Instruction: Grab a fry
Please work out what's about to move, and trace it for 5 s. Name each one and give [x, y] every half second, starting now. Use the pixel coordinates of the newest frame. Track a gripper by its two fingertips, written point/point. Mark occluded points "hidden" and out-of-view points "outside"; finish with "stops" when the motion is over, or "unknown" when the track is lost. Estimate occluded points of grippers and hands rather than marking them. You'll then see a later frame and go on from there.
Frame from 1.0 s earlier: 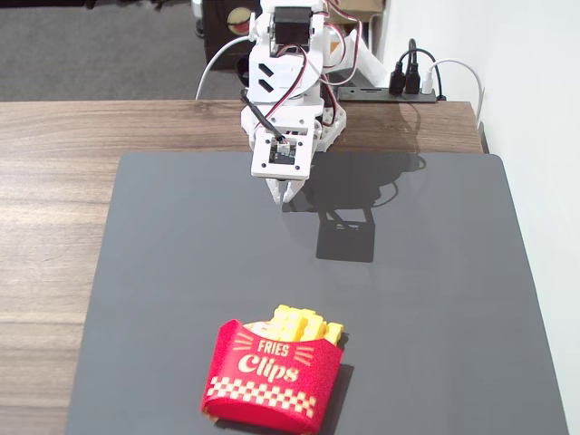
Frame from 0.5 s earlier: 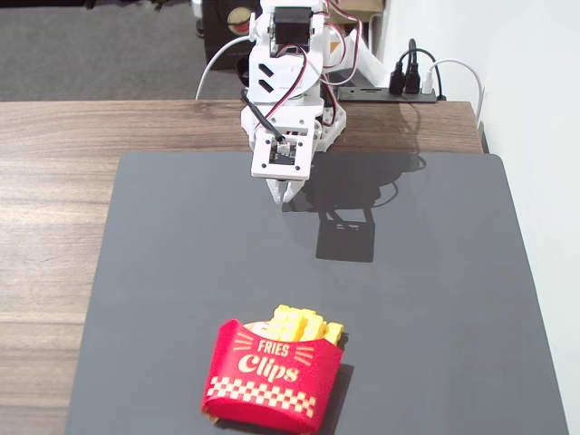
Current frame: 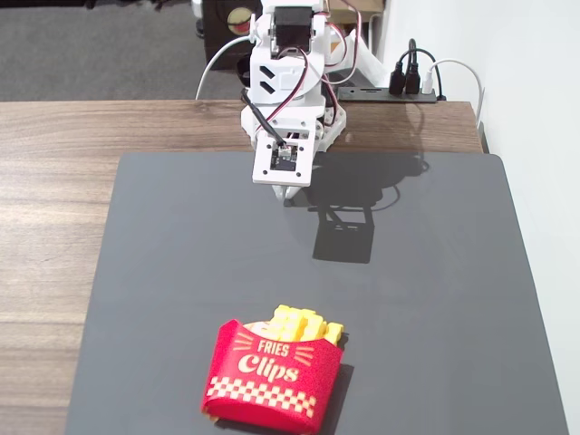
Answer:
yellow toy fry: [270, 348] [270, 348] [270, 348] [270, 348] [266, 347] [259, 346] [256, 346] [256, 346] [255, 346] [254, 346] [253, 341]
gripper: [283, 196]/[283, 196] [291, 206]/[292, 206] [304, 246]/[304, 246] [319, 282]/[319, 282] [331, 322]/[332, 322] [297, 322]/[298, 322] [304, 289]/[305, 289] [264, 285]/[286, 289] [242, 304]/[277, 309] [240, 322]/[274, 327] [244, 324]/[252, 325]

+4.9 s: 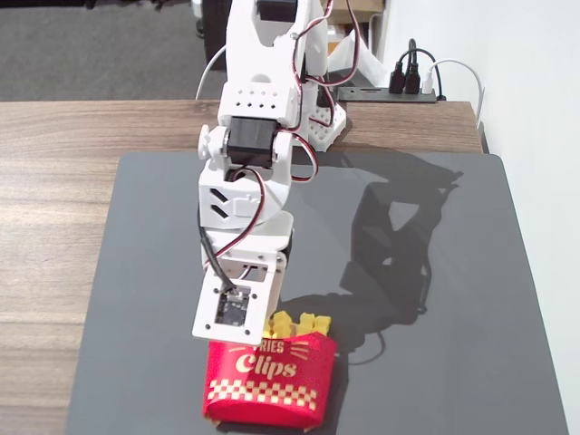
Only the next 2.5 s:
yellow toy fry: [253, 345] [256, 323] [266, 286] [278, 244] [275, 208] [271, 187]
gripper: [244, 324]/[252, 325] [253, 310]/[261, 311] [266, 260]/[273, 261] [280, 209]/[288, 209] [274, 175]/[281, 176] [270, 158]/[278, 159]

